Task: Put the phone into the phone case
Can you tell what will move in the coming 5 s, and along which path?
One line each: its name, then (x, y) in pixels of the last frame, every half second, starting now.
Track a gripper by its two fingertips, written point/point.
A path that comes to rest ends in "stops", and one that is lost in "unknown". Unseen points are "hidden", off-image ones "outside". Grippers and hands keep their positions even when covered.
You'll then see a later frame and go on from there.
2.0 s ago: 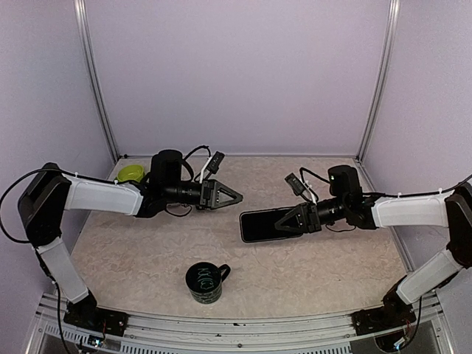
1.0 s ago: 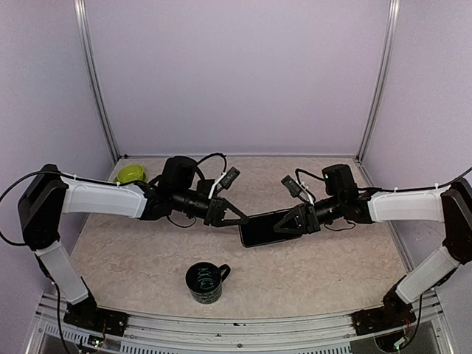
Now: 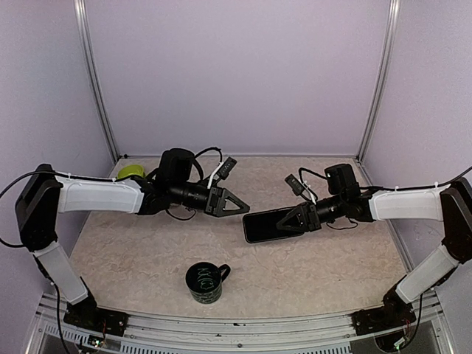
black phone in case: (274, 224) (274, 224) (272, 226) (273, 221) (273, 213) (276, 210) (276, 213) (275, 216) (271, 211) (257, 194) (250, 185)
robot's left gripper: (245, 209)/(248, 210) (247, 219)/(248, 219) (243, 221)/(244, 221) (242, 220)/(245, 219) (248, 223)/(250, 223) (254, 221)/(255, 221) (252, 222)/(255, 221) (253, 220)/(255, 220) (253, 220)/(254, 221) (242, 205)/(243, 205) (237, 194)/(238, 194)
robot's right gripper: (277, 226)/(277, 225) (278, 225)/(277, 225) (277, 227)/(276, 226) (277, 223)/(277, 223) (277, 212)/(277, 211) (282, 211)/(282, 210) (279, 214)/(279, 213) (278, 218)/(278, 217) (277, 217)/(277, 215) (278, 198)/(281, 198) (264, 202)/(267, 205)

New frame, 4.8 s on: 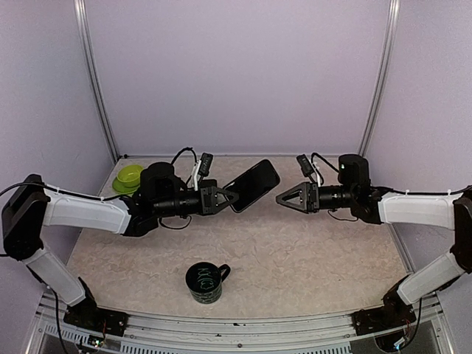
black phone in case: (251, 186) (249, 184) (246, 183) (242, 182) (240, 179) (237, 174) (233, 167) (235, 167) (233, 170) (235, 178) (247, 180)
robot's left gripper: (236, 197)/(238, 197) (236, 197)/(238, 197) (233, 197)/(235, 198) (228, 198)/(230, 198) (227, 194)/(228, 194) (220, 186)/(220, 186) (221, 185)/(221, 186) (223, 186)/(224, 186) (222, 190)/(223, 190) (217, 187)/(222, 187) (194, 190)/(205, 189)
robot's right gripper: (276, 199)/(280, 202) (254, 204)/(257, 208) (248, 199)/(249, 201) (241, 197)/(242, 199) (243, 195)/(243, 195) (253, 198)/(253, 198) (257, 190)/(256, 190) (248, 181)/(246, 182) (238, 177)/(237, 177) (239, 184)/(238, 184) (256, 181)/(256, 182)

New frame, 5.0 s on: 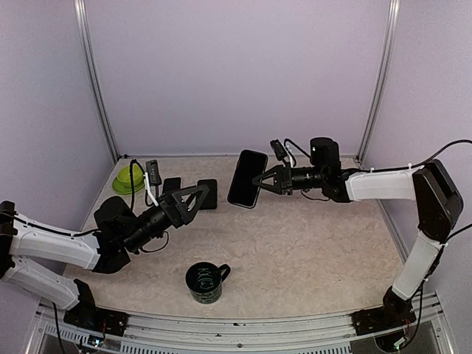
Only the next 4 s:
black phone in case: (247, 179) (249, 187) (248, 186) (248, 186) (249, 187) (249, 189) stops
robot's left gripper: (196, 188)/(207, 187) (178, 201)/(192, 200) (167, 205)/(181, 204) (162, 205)/(178, 205) (164, 208)/(181, 207) (164, 209)/(180, 209) (164, 209)/(180, 209) (157, 206)/(175, 204) (139, 187)/(163, 181)
robot's right gripper: (254, 181)/(254, 182) (255, 187)/(256, 187) (253, 186)/(254, 186) (253, 186)/(254, 187) (253, 187)/(256, 189) (255, 184)/(259, 187) (259, 182)/(264, 186) (265, 184)/(276, 188) (296, 183)/(316, 181)

